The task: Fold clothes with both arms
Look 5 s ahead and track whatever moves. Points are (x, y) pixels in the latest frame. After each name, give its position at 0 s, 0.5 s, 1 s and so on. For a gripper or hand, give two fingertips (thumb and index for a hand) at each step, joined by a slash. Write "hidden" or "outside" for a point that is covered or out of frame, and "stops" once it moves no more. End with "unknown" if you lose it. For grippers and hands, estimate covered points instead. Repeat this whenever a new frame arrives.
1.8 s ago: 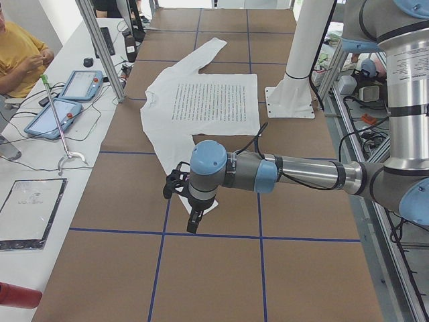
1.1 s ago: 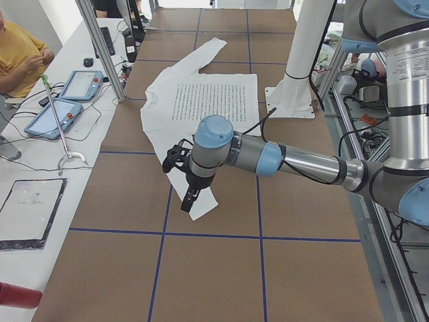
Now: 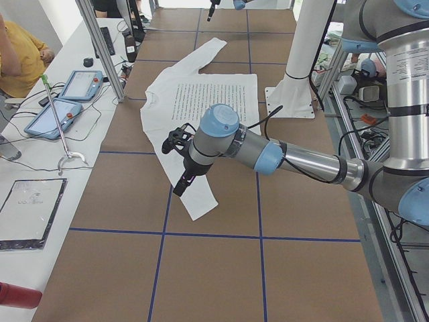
human hand on the left: (2, 20)/(0, 15) (3, 20)/(0, 15) (4, 22)/(2, 17) (7, 24)/(4, 20) (12, 29)/(10, 26) (21, 38)/(21, 36) (30, 46)/(32, 47) (37, 53)/(41, 55) stops
robot's left gripper: (178, 193)/(193, 174) (179, 193)/(193, 173) (180, 193)/(194, 174) (180, 192)/(195, 173) (181, 192)/(195, 172) (181, 193)/(195, 173) (183, 195)/(197, 175) (184, 196)/(198, 176) (185, 197)/(198, 177) (186, 198)/(199, 178) (186, 203)/(199, 182)
robot's right gripper: (208, 23)/(210, 18) (216, 35)/(218, 31) (214, 39)/(216, 36) (214, 41)/(215, 37) (215, 42)/(216, 39) (214, 41)/(214, 41) (200, 40)/(200, 40) (178, 43)/(178, 43) (168, 57)/(168, 57) (164, 67)/(164, 67) (173, 86)/(173, 86)

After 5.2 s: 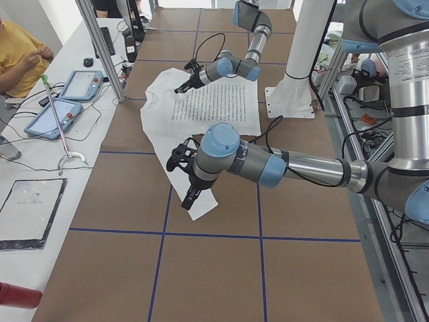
robot's left gripper: (187, 205)/(199, 184) (187, 206)/(199, 185) (185, 205)/(197, 184) (163, 186)/(180, 168) (155, 183)/(174, 168) (173, 196)/(188, 180) (190, 208)/(202, 192) (201, 209)/(212, 194) (206, 210)/(216, 196) stops
robot's right gripper: (175, 92)/(175, 92) (175, 96)/(175, 96) (170, 98)/(175, 93) (160, 81)/(167, 73) (162, 48)/(165, 41) (179, 28)/(180, 22) (188, 23)/(189, 17) stops

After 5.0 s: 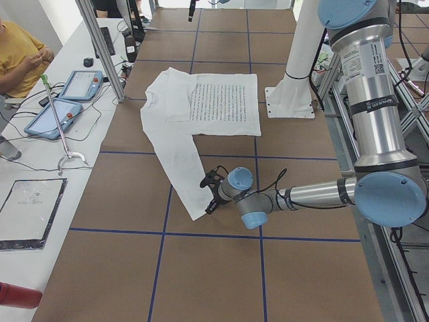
white long-sleeve printed shirt: (192, 120) (192, 120) (192, 120) (192, 120) (192, 120) (192, 115) (194, 111) (196, 107) (199, 104) stops
robot's left gripper: (208, 210)/(217, 199) (207, 209)/(216, 199) (208, 208)/(216, 199) (210, 205)/(214, 201) (211, 195)/(211, 195) (201, 164)/(201, 164) (181, 116)/(181, 116) (177, 75)/(178, 75) (182, 61)/(183, 61) (196, 70)/(196, 69) (199, 76)/(203, 64)

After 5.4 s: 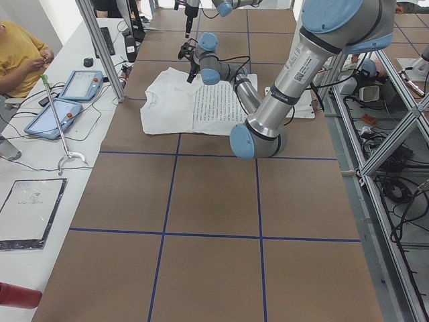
robot's left gripper: (190, 82)/(197, 70) (177, 98)/(188, 87) (174, 105)/(186, 94) (175, 106)/(186, 94) (175, 106)/(186, 94) (175, 106)/(187, 94) (176, 104)/(187, 92) (176, 103)/(187, 91) (177, 101)/(188, 89) (177, 98)/(188, 86) (177, 96)/(189, 84)
robot's right gripper: (187, 40)/(188, 32) (176, 63)/(179, 54) (174, 84)/(178, 73) (180, 91)/(183, 79) (182, 91)/(185, 79) (183, 87)/(185, 73) (180, 76)/(179, 63) (175, 74)/(173, 60) (175, 75)/(174, 63) (178, 80)/(179, 68) (186, 86)/(188, 73)

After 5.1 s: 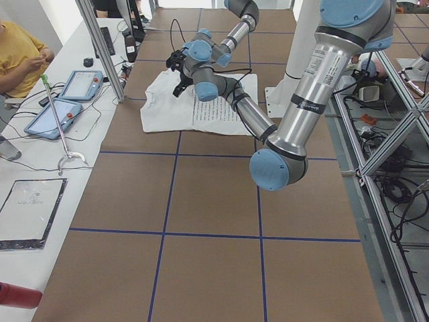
robot's left gripper: (177, 96)/(189, 84) (178, 98)/(189, 86) (178, 99)/(189, 87) (180, 101)/(191, 89) (201, 112)/(210, 97) (232, 119)/(236, 104) (248, 132)/(248, 117) (252, 136)/(251, 129) (257, 137)/(256, 131) stops
robot's right gripper: (187, 86)/(189, 73) (191, 82)/(192, 69) (194, 71)/(194, 58) (198, 60)/(197, 48) (212, 56)/(212, 48) (231, 58)/(231, 52) (237, 61)/(238, 54) stops

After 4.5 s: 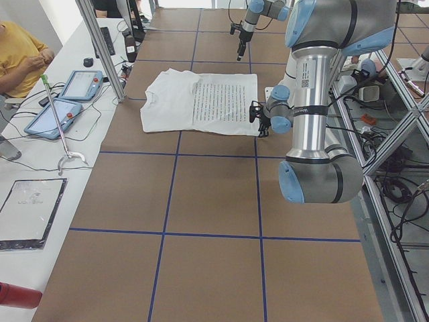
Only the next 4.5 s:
robot's left gripper: (260, 137)/(259, 131) (260, 137)/(259, 131) (259, 137)/(259, 132) (257, 132)/(257, 130) (255, 127)/(255, 127) (252, 112)/(252, 111) (249, 108)/(249, 108) stops
robot's right gripper: (238, 62)/(238, 55) (238, 62)/(238, 55) (238, 62)/(238, 55) (238, 62)/(238, 55) (239, 62)/(239, 55) (245, 66)/(246, 61) (252, 74)/(253, 68) (255, 77)/(255, 71) (256, 78)/(256, 74) (257, 79)/(257, 75)

